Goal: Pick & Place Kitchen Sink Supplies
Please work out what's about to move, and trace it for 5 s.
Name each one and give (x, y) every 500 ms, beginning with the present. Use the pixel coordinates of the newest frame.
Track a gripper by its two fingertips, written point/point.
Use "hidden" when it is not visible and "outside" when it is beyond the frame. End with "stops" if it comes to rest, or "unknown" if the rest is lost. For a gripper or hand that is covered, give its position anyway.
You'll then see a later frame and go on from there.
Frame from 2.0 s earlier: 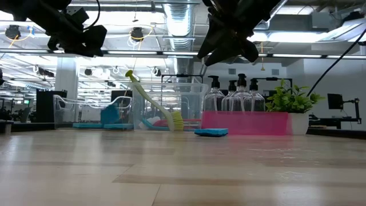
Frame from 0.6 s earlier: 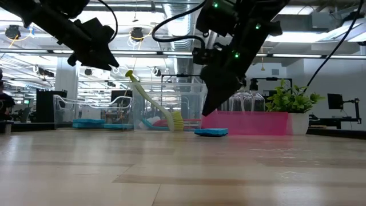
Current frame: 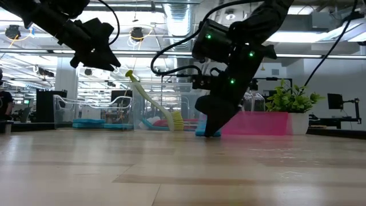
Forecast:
blue sponge: (208, 131) (210, 132) (210, 132) (210, 132) (210, 132) (210, 131) (205, 128) (191, 106) (176, 83) (154, 47) (145, 30)
left gripper: (121, 65)/(114, 70) (122, 64)/(116, 69) (123, 62)/(117, 68) (123, 61)/(117, 67) (123, 60)/(118, 67) (123, 60)/(118, 67) (123, 60)/(118, 67) (125, 51)/(122, 59) (128, 41)/(126, 51) (126, 28)/(128, 40) (128, 24)/(128, 31)
right gripper: (206, 137)/(209, 134) (205, 138)/(209, 135) (202, 125)/(204, 123) (201, 116)/(204, 116) (209, 133)/(212, 132) (211, 136)/(214, 133) (204, 136)/(206, 132) (190, 103)/(192, 102) (176, 70)/(178, 71) (159, 27)/(160, 31) (152, 7)/(153, 11)

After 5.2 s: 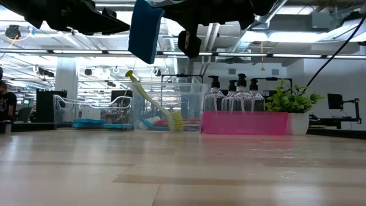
blue sponge: (145, 30) (146, 30) (146, 35) (145, 35) (144, 44) (148, 52) (122, 42) (106, 55) (98, 87) (109, 108) (115, 118)
left gripper: (130, 26)/(129, 29) (142, 24)/(139, 28) (144, 31)/(143, 33) (145, 31)/(144, 33) (147, 40)/(145, 42) (151, 50)/(149, 51) (129, 41)/(127, 42) (115, 55)/(113, 56) (105, 87)/(103, 88) (106, 95)/(100, 96) (111, 74)/(105, 78)
right gripper: (152, 6)/(154, 11) (153, 7)/(155, 11) (154, 10)/(156, 14) (152, 6)/(158, 19) (152, 2)/(157, 28) (166, 6)/(164, 37) (169, 20)/(168, 43) (167, 29)/(168, 47) (167, 31)/(168, 48) (166, 36)/(168, 52) (167, 43)/(169, 57)

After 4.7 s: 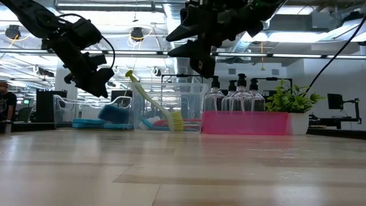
blue sponge: (115, 114) (115, 120) stops
left gripper: (107, 96)/(99, 96) (113, 60)/(109, 66) (112, 45)/(110, 54) (106, 45)/(104, 54) (104, 52)/(103, 63) (104, 55)/(104, 66) (105, 55)/(104, 65) (105, 56)/(104, 67) (105, 58)/(105, 69) stops
right gripper: (166, 39)/(168, 54) (167, 46)/(169, 59) (169, 37)/(172, 49) (173, 18)/(174, 29) outside outside (290, 19)/(284, 31) (290, 26)/(284, 37) (289, 37)/(284, 47) (289, 45)/(284, 55) (289, 45)/(284, 55)

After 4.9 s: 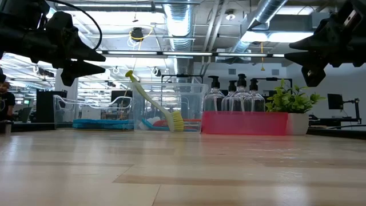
left gripper: (106, 59)/(105, 70) (106, 59)/(105, 70) (106, 59)/(105, 70) (106, 59)/(105, 70) (106, 59)/(106, 70) (106, 57)/(106, 68) (106, 54)/(100, 63) (101, 34)/(102, 47) (103, 36)/(106, 50) (104, 40)/(106, 54) (100, 32)/(103, 48)

